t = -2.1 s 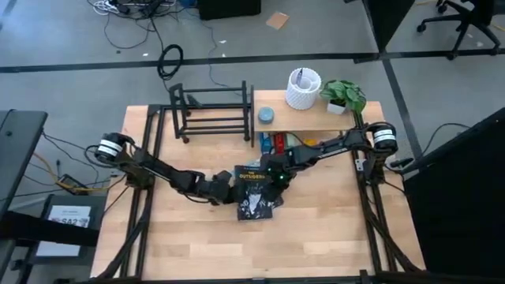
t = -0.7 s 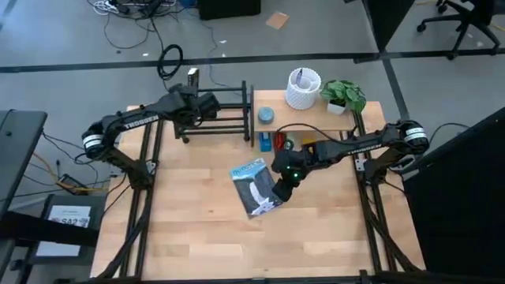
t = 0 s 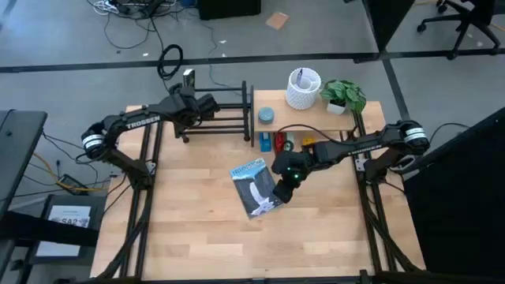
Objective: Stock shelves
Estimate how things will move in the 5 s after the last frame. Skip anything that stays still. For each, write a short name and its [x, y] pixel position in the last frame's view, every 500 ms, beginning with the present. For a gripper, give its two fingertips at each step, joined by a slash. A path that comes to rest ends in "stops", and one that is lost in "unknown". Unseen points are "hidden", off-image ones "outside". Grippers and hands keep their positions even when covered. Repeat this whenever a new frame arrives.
left gripper: [186, 110]/[192, 110] [185, 112]/[191, 112] [184, 112]/[194, 112] [183, 109]/[196, 109] [182, 105]/[195, 106] [181, 101]/[195, 103] [181, 103]/[195, 105] [181, 104]/[195, 107] [181, 106]/[195, 109] stops

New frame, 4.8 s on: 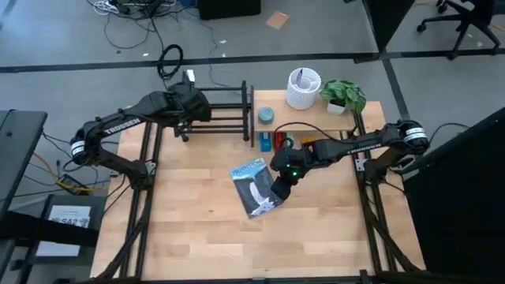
left gripper: [184, 110]/[196, 112] [185, 104]/[193, 106] [187, 102]/[194, 103] [188, 98]/[195, 100] [188, 98]/[194, 99] [178, 98]/[186, 100] [178, 103]/[190, 106] [198, 130]/[206, 135] [219, 158]/[222, 164] [236, 180]/[236, 189] [239, 183]/[239, 192]
right gripper: [271, 178]/[279, 185] [271, 178]/[279, 185] [271, 178]/[279, 185] [271, 178]/[279, 185] [272, 178]/[279, 185] [272, 178]/[279, 185] [271, 178]/[278, 184] [270, 178]/[277, 184] [269, 177]/[276, 183] [268, 179]/[274, 184] [268, 189]/[272, 193]

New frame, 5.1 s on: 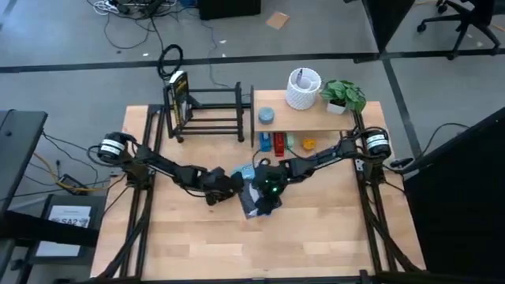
blue and gray book: [256, 189] [256, 190] [252, 192] [248, 191] [215, 106] [212, 83] [226, 90] [225, 92] [228, 91] [232, 95] [235, 100]
left gripper: [240, 184]/[240, 193] [245, 184]/[243, 193] [243, 184]/[241, 190] [241, 184]/[239, 187] [208, 121]/[211, 121] [210, 95]/[214, 95] [224, 96]/[227, 96] [223, 98]/[226, 98] [227, 101]/[230, 101] [231, 107]/[234, 107] [234, 113]/[238, 113]
right gripper: [267, 191]/[271, 195] [271, 182]/[275, 186] [267, 183]/[271, 187] [268, 182]/[272, 186] [276, 182]/[280, 185] [276, 185]/[280, 187] [278, 188]/[282, 190] [279, 190]/[282, 192] [280, 192]/[284, 194] [282, 196]/[286, 198] [283, 199]/[287, 201]

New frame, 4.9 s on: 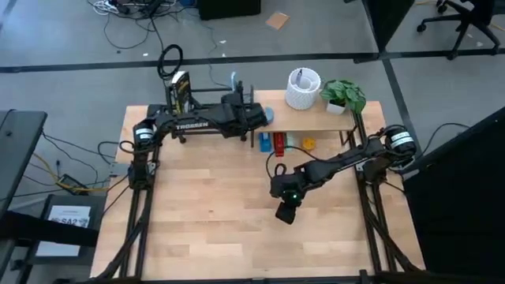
blue and gray book: [235, 99] [236, 101] [238, 89] [237, 95] [239, 97] stops
left gripper: [234, 113]/[238, 113] [235, 113]/[238, 113] [237, 107]/[240, 107] [237, 114]/[240, 114] [239, 116]/[242, 116] [241, 115]/[245, 115] [234, 113]/[248, 111] [227, 118]/[242, 120] [226, 126]/[240, 129] [229, 135]/[242, 138] [231, 143]/[244, 147]
right gripper: [283, 199]/[287, 201] [283, 199]/[287, 201] [283, 199]/[287, 201] [283, 199]/[287, 201] [283, 199]/[287, 201] [282, 196]/[286, 199] [278, 189]/[282, 191] [286, 157]/[288, 160] [291, 129]/[294, 133] [294, 103]/[299, 110] [297, 77]/[304, 87]

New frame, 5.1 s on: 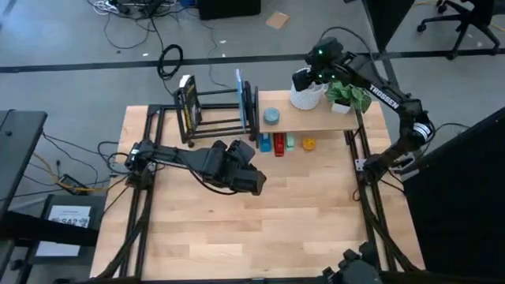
lavender pen: hidden hidden hidden hidden hidden hidden hidden hidden [327, 84] [327, 109] [329, 157]
right gripper: [297, 72]/[305, 82] [300, 74]/[305, 81] [303, 75]/[306, 79] [308, 78]/[311, 81] [315, 79]/[318, 82] [313, 78]/[315, 81] [311, 78]/[314, 81] [312, 79]/[314, 82] [324, 79]/[326, 83] [326, 104]/[329, 106] [320, 150]/[324, 149]

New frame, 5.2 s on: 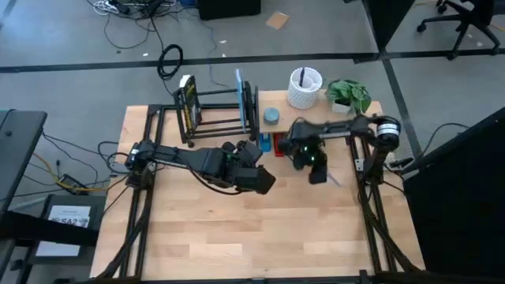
lavender pen: [330, 177] [337, 188] stops
black pen: [301, 80] [301, 80] [301, 80] [301, 80] hidden hidden [309, 68] hidden hidden hidden [340, 183]
right gripper: [318, 169]/[322, 166] [320, 174]/[326, 172] [313, 132]/[317, 136] [311, 75]/[304, 88] [302, 70]/[305, 81] [302, 72]/[305, 77] [310, 61]/[312, 64] [311, 102]/[314, 103] [311, 155]/[315, 154] [321, 173]/[324, 171] [326, 184]/[330, 180]

